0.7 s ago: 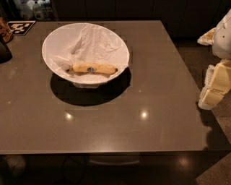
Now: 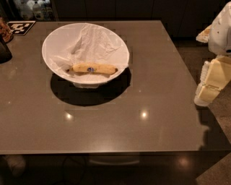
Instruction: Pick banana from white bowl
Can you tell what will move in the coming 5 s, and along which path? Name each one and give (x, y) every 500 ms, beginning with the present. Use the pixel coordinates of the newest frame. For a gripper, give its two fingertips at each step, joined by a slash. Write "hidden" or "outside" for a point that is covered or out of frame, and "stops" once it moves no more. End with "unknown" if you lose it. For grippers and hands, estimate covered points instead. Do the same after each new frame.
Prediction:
robot gripper: (200, 104)/(197, 39) (175, 88)/(173, 38) (150, 73)/(148, 38) (141, 68)/(139, 36) (124, 64)/(123, 35) (115, 65)/(115, 37) (108, 63)/(108, 37) (100, 63)/(101, 38) (99, 67)/(100, 45) (100, 72)/(102, 53) (101, 74)/(103, 57)

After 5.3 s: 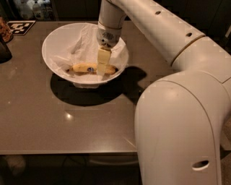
yellow banana: (93, 69) (93, 69) (93, 69) (93, 69) (93, 70) (93, 68) (91, 64) (90, 62) (90, 61) (92, 65) (95, 71)
robot gripper: (100, 74)/(103, 58) (99, 75)/(101, 59) (97, 76)/(100, 61) (97, 77)/(99, 62) (97, 75)/(98, 66) (97, 71)/(98, 65) (96, 67)/(97, 61) (95, 65)/(95, 57) (95, 63)/(94, 55) (98, 67)/(95, 55) (101, 74)/(97, 60)

